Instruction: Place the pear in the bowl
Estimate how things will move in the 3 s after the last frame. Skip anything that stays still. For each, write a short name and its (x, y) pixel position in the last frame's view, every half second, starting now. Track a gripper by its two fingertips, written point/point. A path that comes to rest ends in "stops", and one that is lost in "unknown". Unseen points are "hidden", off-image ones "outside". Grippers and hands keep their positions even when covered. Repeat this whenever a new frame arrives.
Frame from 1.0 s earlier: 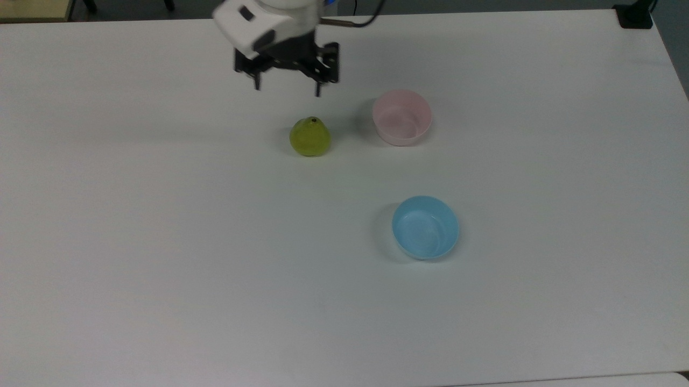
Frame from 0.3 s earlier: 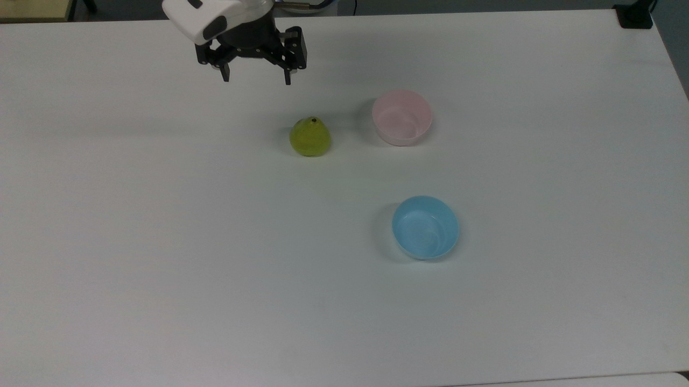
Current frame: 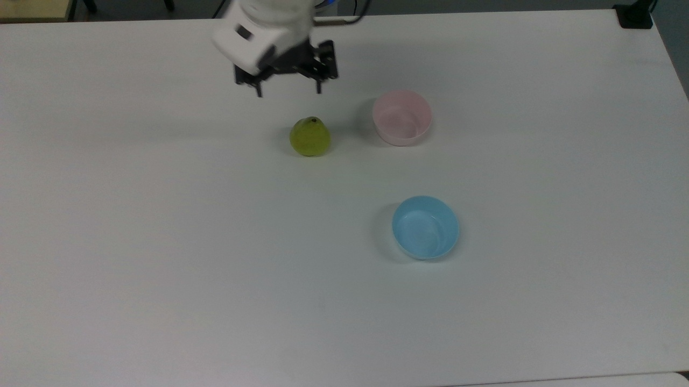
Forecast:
green pear: (310, 137) (310, 137) (310, 137) (310, 137) (340, 110) (397, 106) (404, 121)
gripper: (266, 91)/(318, 89) (288, 119)/(333, 112) (284, 134)/(326, 125) (292, 140)/(326, 133) (313, 113)/(350, 104) (380, 111)/(414, 103) (382, 123)/(421, 114)

